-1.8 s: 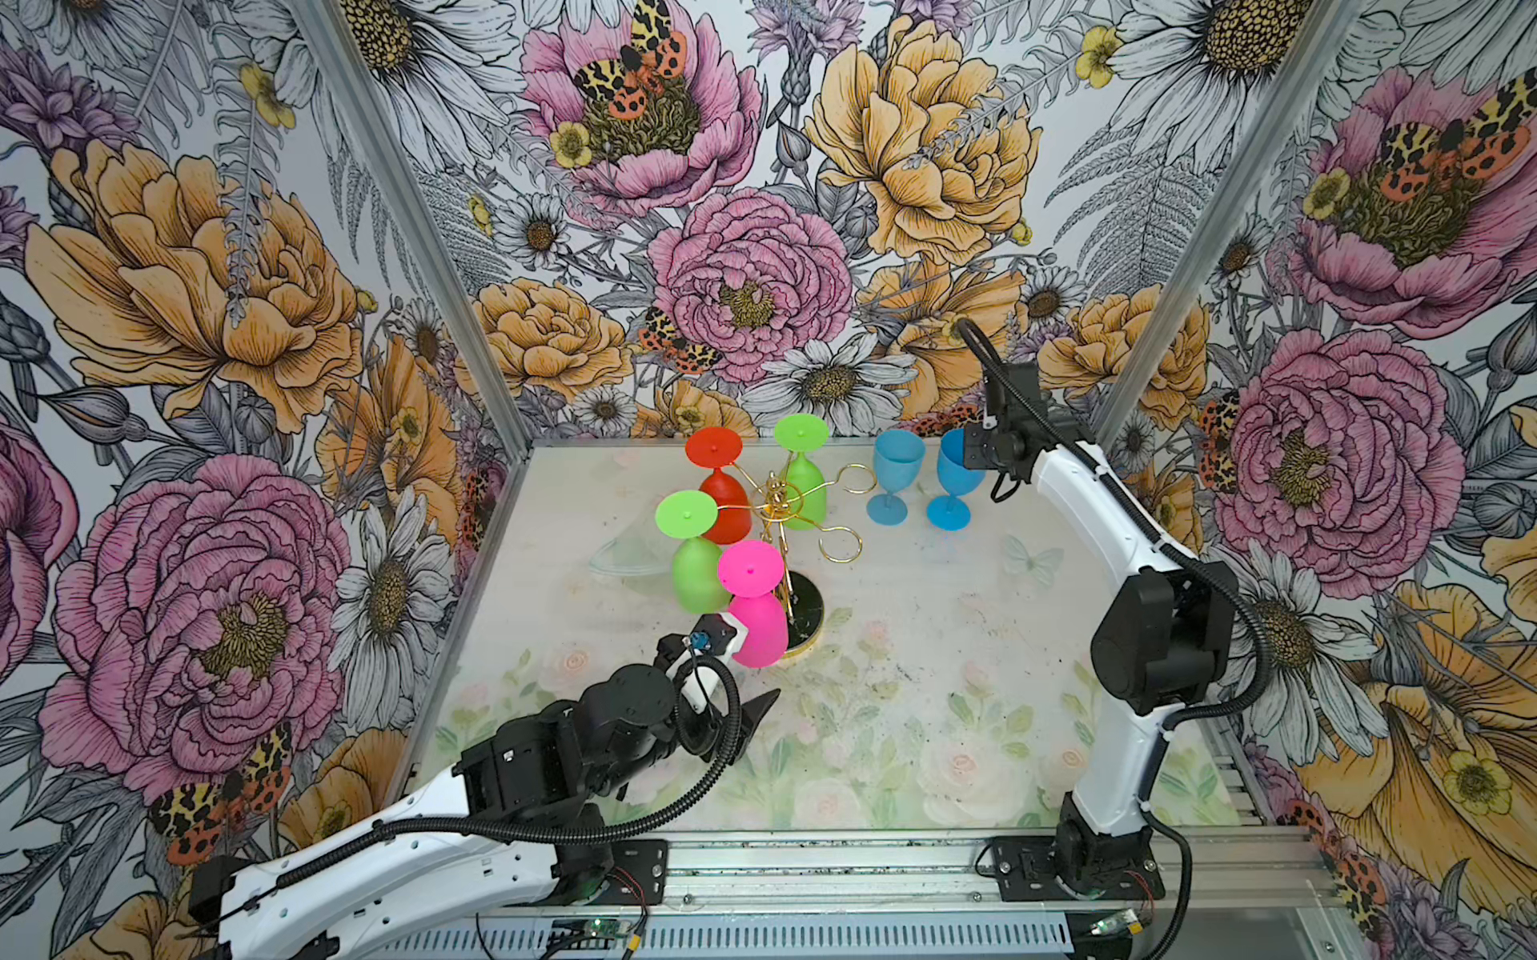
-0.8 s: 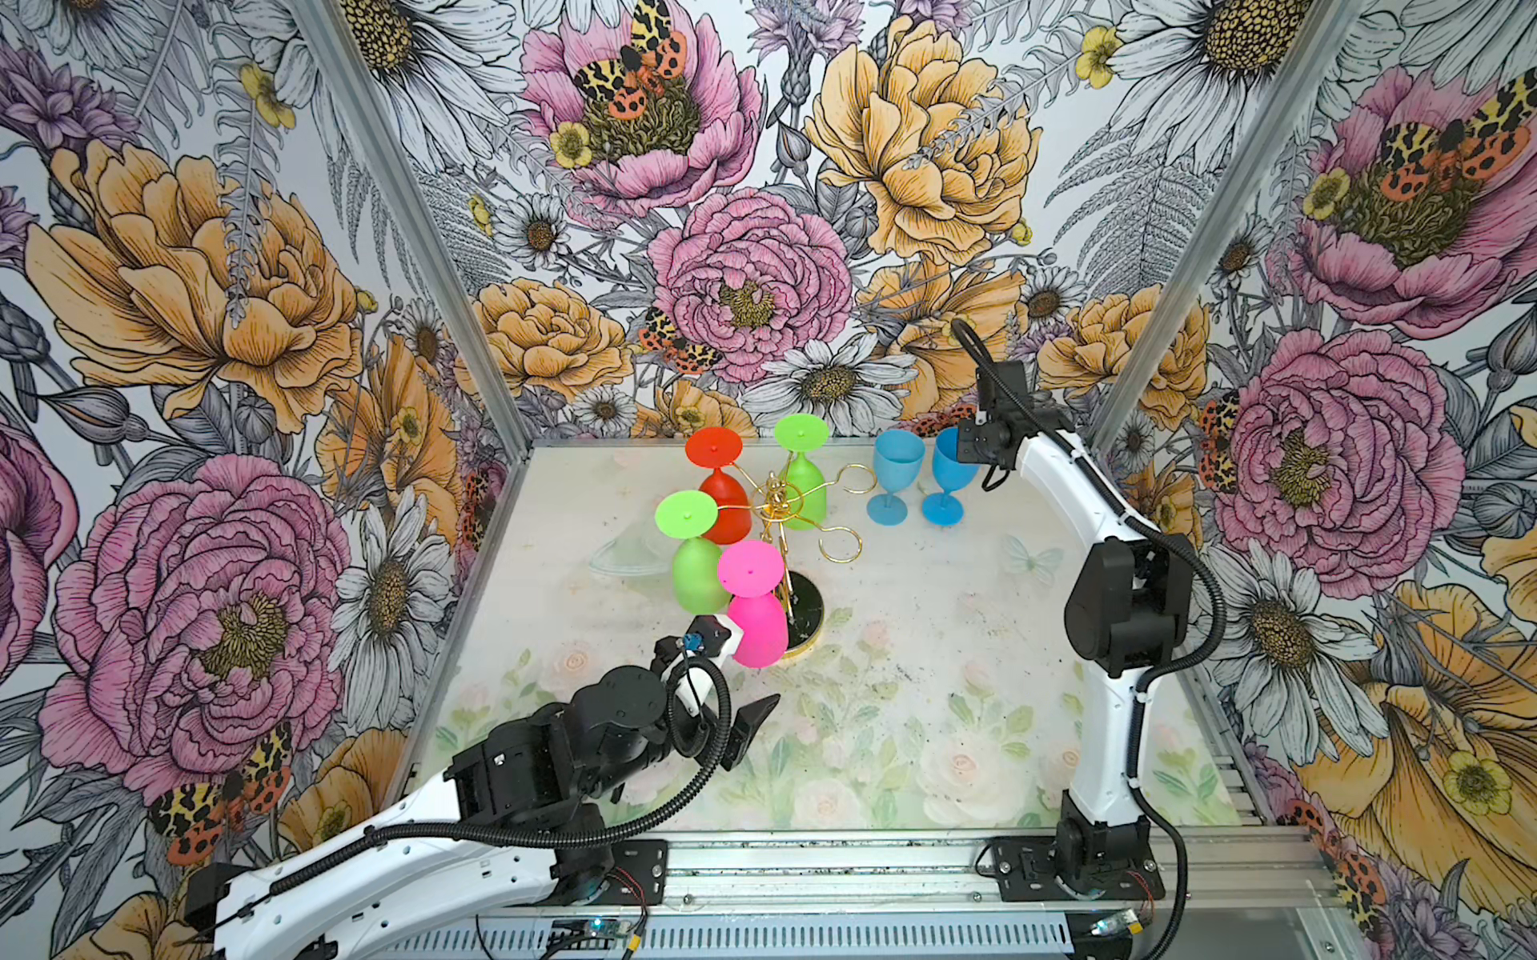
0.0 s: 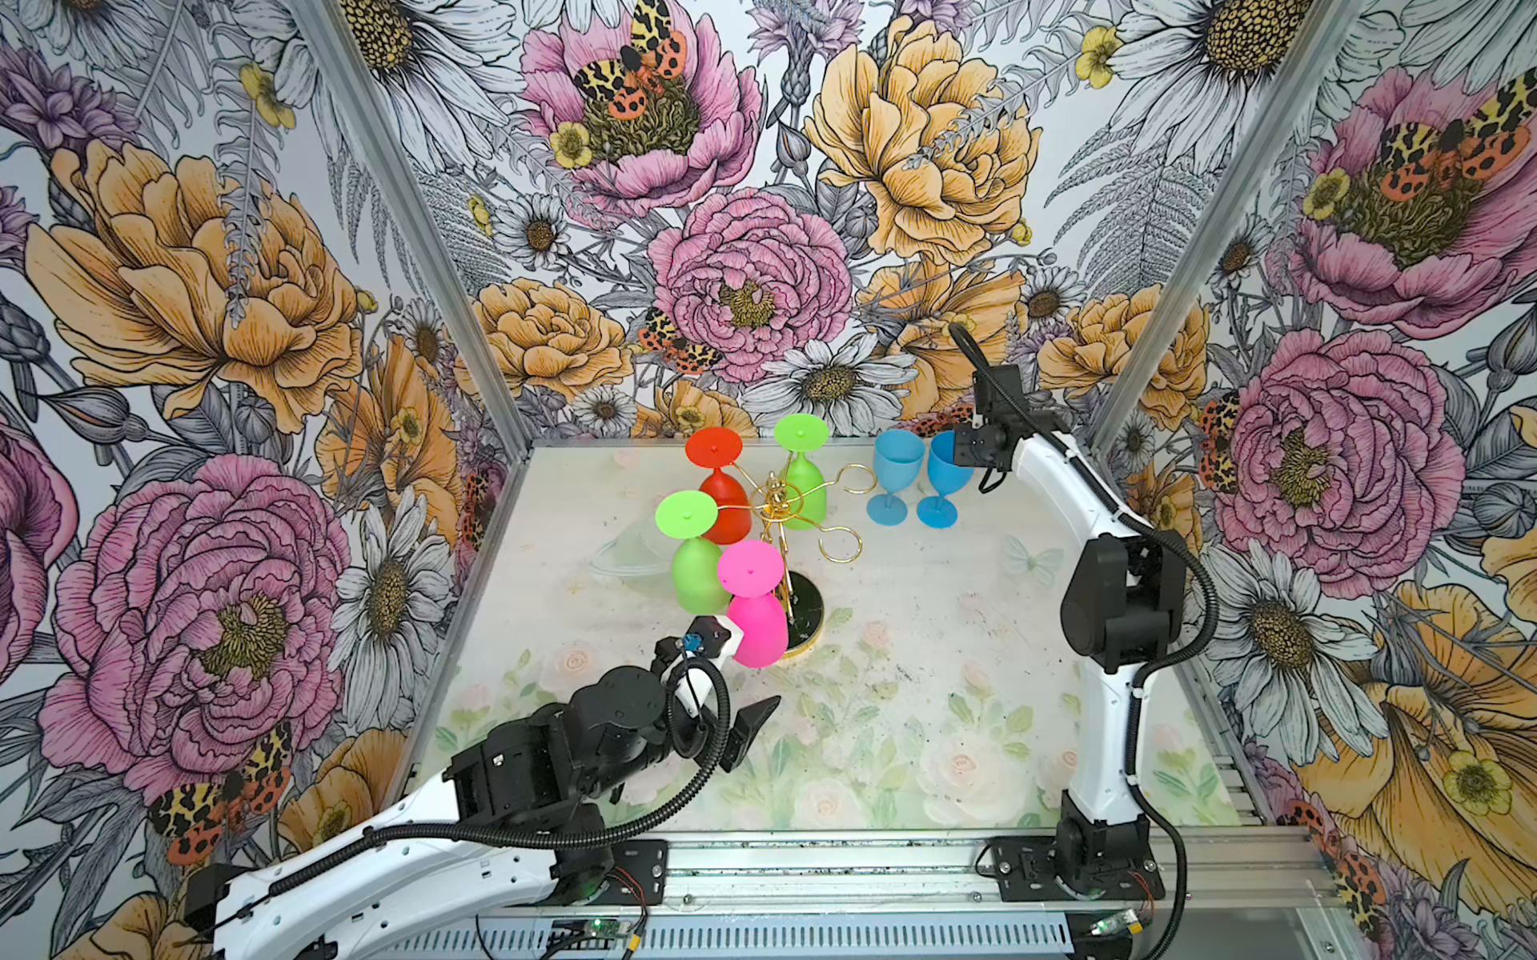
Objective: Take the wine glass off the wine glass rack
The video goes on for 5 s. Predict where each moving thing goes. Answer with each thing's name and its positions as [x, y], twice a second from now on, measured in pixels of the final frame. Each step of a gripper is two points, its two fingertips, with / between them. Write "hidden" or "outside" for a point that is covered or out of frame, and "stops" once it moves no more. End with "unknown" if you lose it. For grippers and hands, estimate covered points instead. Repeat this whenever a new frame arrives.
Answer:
pink wine glass: [757, 607] [757, 607] [757, 607] [757, 607] [757, 607] [757, 605] [757, 603] [751, 598] [742, 589] [745, 581] [752, 568]
robot's left gripper: [724, 648]/[777, 699] [710, 639]/[764, 684] [704, 617]/[757, 650] [698, 600]/[741, 600] [717, 584]/[745, 577] [726, 577]/[741, 570] [726, 569]/[731, 566] [726, 566]/[728, 565] [727, 565]/[728, 564] [727, 553]/[728, 553] [729, 535]/[730, 534]
robot's right gripper: [975, 447]/[982, 448] [971, 422]/[1013, 423] [971, 463]/[1018, 465] [944, 517]/[988, 512] [925, 559]/[965, 550] [930, 561]/[969, 552] stops

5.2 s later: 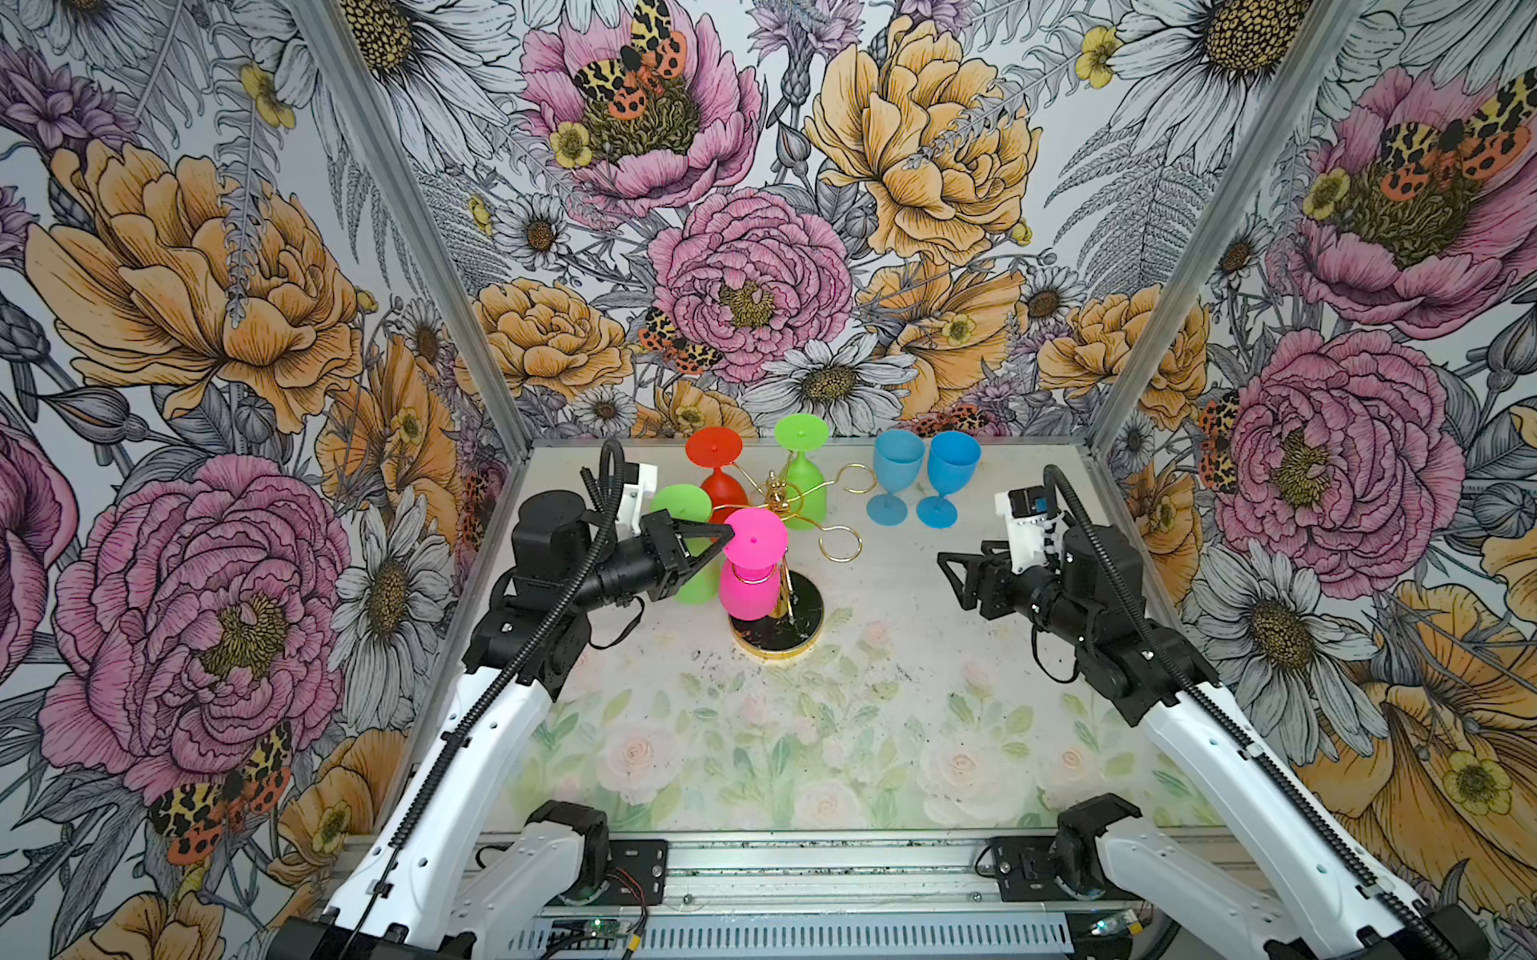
pink wine glass: [754, 564] [749, 557] [737, 554] [737, 575] [737, 596] [737, 617] [784, 637] [818, 651] [832, 649] [839, 640] [845, 641]
robot's left gripper: [731, 533]/[731, 532] [725, 523]/[726, 522] [711, 523]/[712, 522] [694, 538]/[694, 537] [697, 567]/[697, 566] [711, 584]/[711, 584] [764, 612]/[765, 611] [815, 632]/[816, 632] [836, 642]/[837, 643] [844, 660]/[845, 662] [845, 697]/[845, 699]
robot's right gripper: [941, 556]/[981, 546] [941, 558]/[981, 549] [941, 558]/[982, 548] [941, 558]/[982, 548] [937, 559]/[977, 550] [933, 560]/[972, 552] [930, 562]/[968, 554] [922, 568]/[956, 559] [907, 569]/[936, 566] [896, 580]/[923, 586] [893, 574]/[918, 583]

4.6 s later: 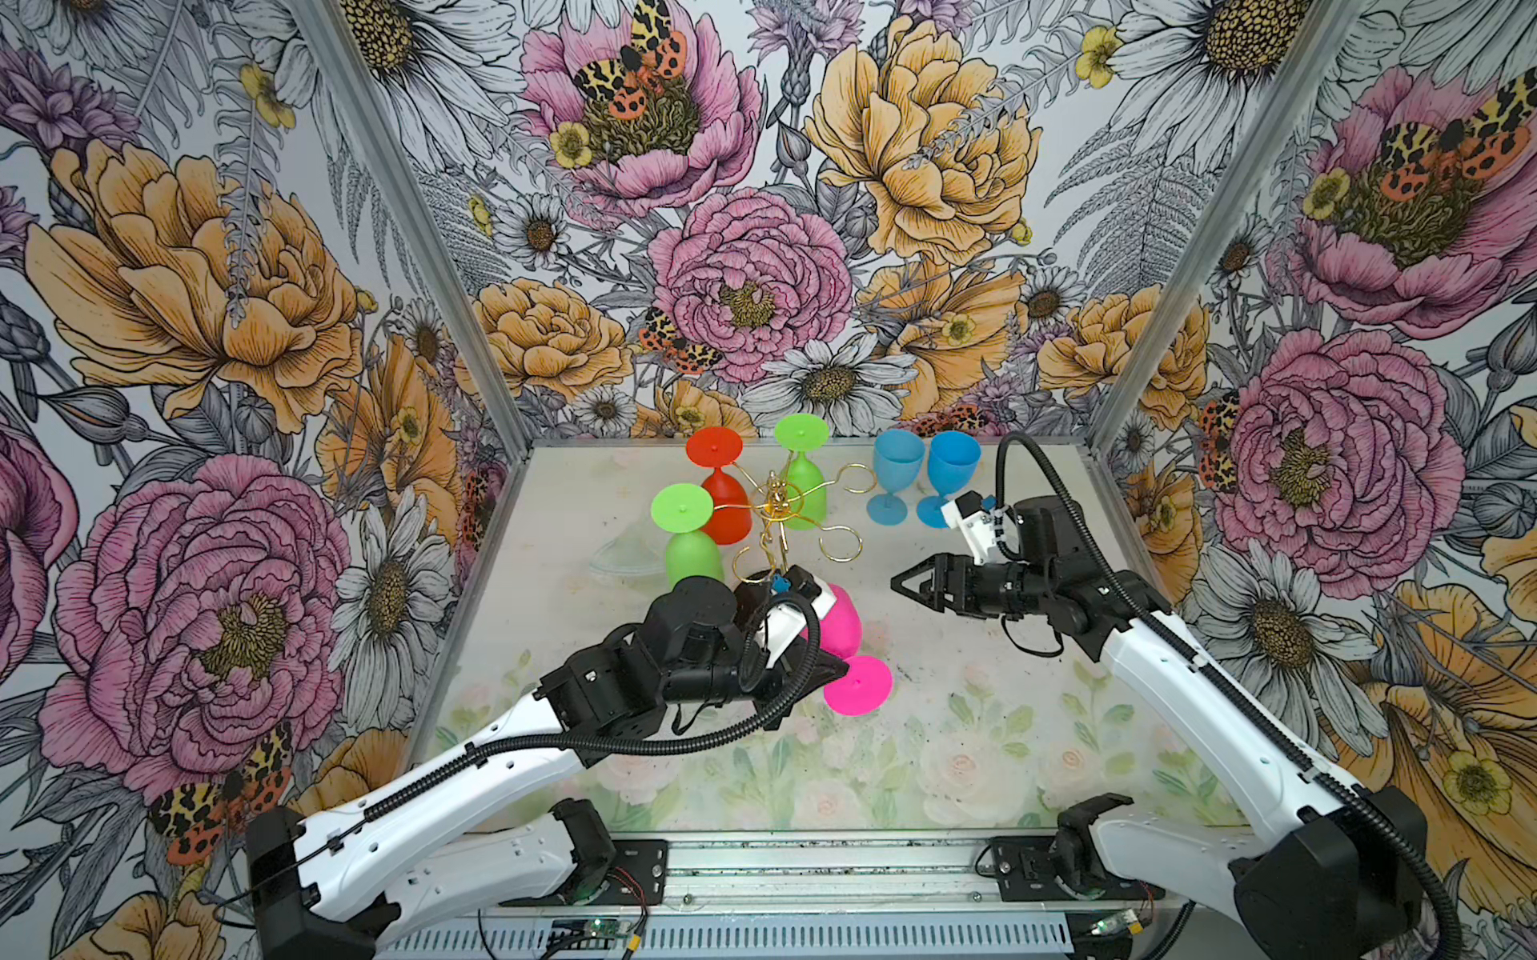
pink wine glass: [841, 638] [846, 641] [853, 647] [861, 655] [866, 650] [869, 641] [869, 641] [875, 633] [894, 614] [918, 587] [919, 561]
robot's left gripper: [845, 668]/[846, 670] [846, 705]/[847, 707] [855, 737]/[855, 740] [848, 738]/[847, 740] [844, 735]/[843, 737] [845, 724]/[844, 726] [841, 722]/[840, 723] [851, 715]/[843, 738] [844, 682]/[856, 736] [776, 631]/[823, 681] [718, 618]/[779, 657]
robot's right gripper: [894, 582]/[921, 589] [892, 575]/[917, 584] [892, 580]/[915, 589] [891, 586]/[913, 594] [891, 589]/[907, 596] [894, 593]/[900, 596] [897, 594]/[897, 594] [902, 592]/[903, 592] [929, 568]/[930, 569] [956, 550]/[957, 550] [962, 524]/[963, 524]

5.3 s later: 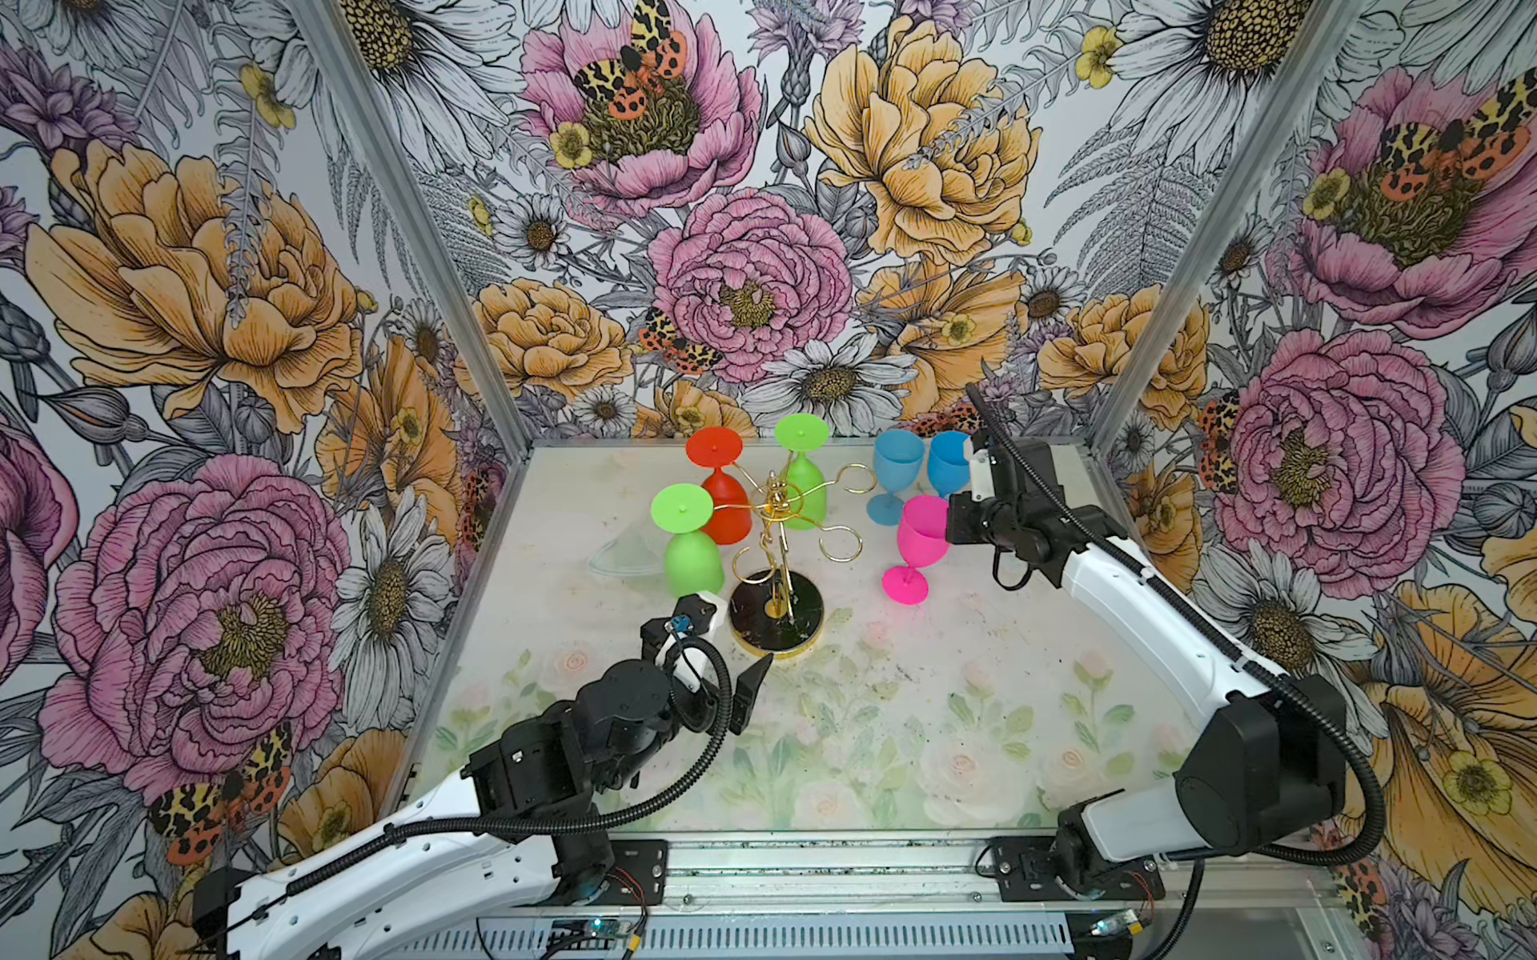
pink wine glass: [920, 545] [910, 519] stops
robot's left gripper: [706, 617]/[769, 657] [704, 619]/[767, 659] [701, 619]/[764, 659] [697, 619]/[762, 658] [696, 619]/[760, 658] [696, 620]/[760, 659] [692, 618]/[757, 655] [657, 599]/[724, 620] [638, 569]/[698, 569] [637, 550]/[671, 530] [657, 519]/[673, 504]
robot's right gripper: [954, 509]/[955, 509] [943, 486]/[944, 486] [935, 477]/[936, 477] [933, 478]/[934, 478] [931, 480]/[932, 480] [927, 482]/[936, 481] [917, 472]/[946, 472] [916, 463]/[962, 462] [911, 517]/[949, 512] [910, 562]/[941, 553] [909, 582]/[938, 571]

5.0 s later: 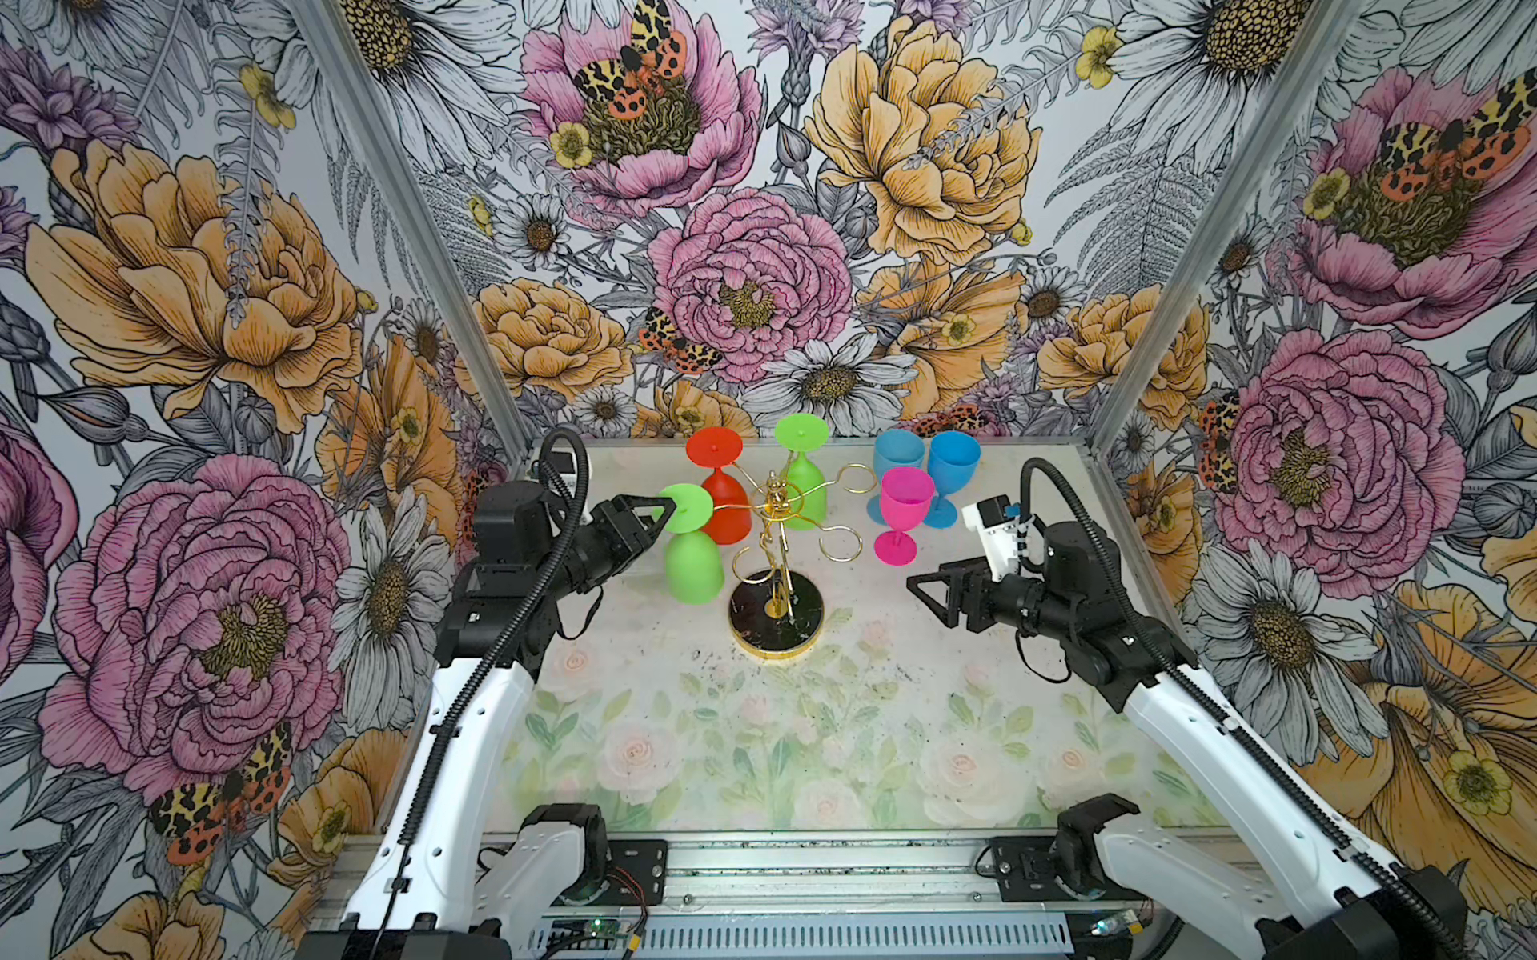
green wine glass: [689, 547] [691, 545] [684, 538] [686, 534] [697, 528] [707, 524] [713, 521] [713, 521] [696, 516] [670, 516] [641, 540]
robot's left gripper: [657, 519]/[673, 504] [665, 514]/[673, 505] [670, 507]/[671, 505] [678, 503]/[678, 502] [684, 493]/[685, 492] [691, 490]/[692, 488] [694, 486]/[694, 485] [694, 485]/[694, 484] [679, 479]/[680, 478] [652, 481]/[652, 480] [632, 507]/[632, 505]

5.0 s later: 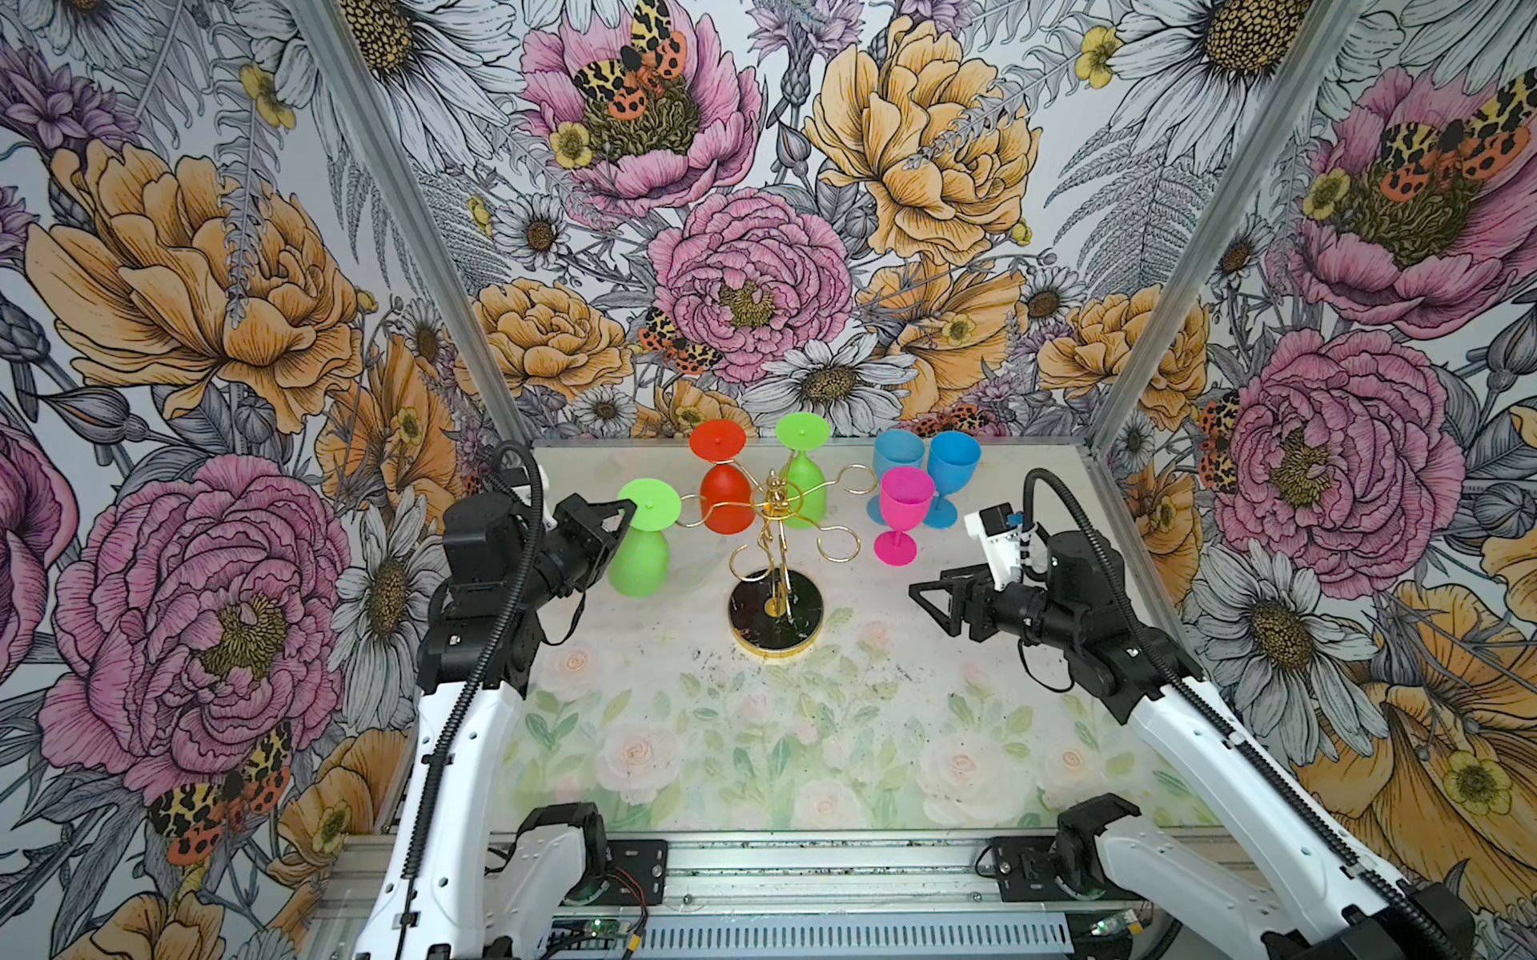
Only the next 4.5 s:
green wine glass: [641, 540] [654, 567] [667, 594] [693, 619] [737, 643] [768, 648] [805, 644] [836, 638] stops
robot's left gripper: [632, 507]/[632, 505] [632, 538]/[633, 537] [651, 566]/[652, 565] [696, 590]/[697, 589] [742, 616]/[742, 615] [773, 632]/[774, 632] [822, 651]/[823, 651] [851, 653]/[852, 654] [870, 670]/[871, 672] [857, 707]/[857, 709]

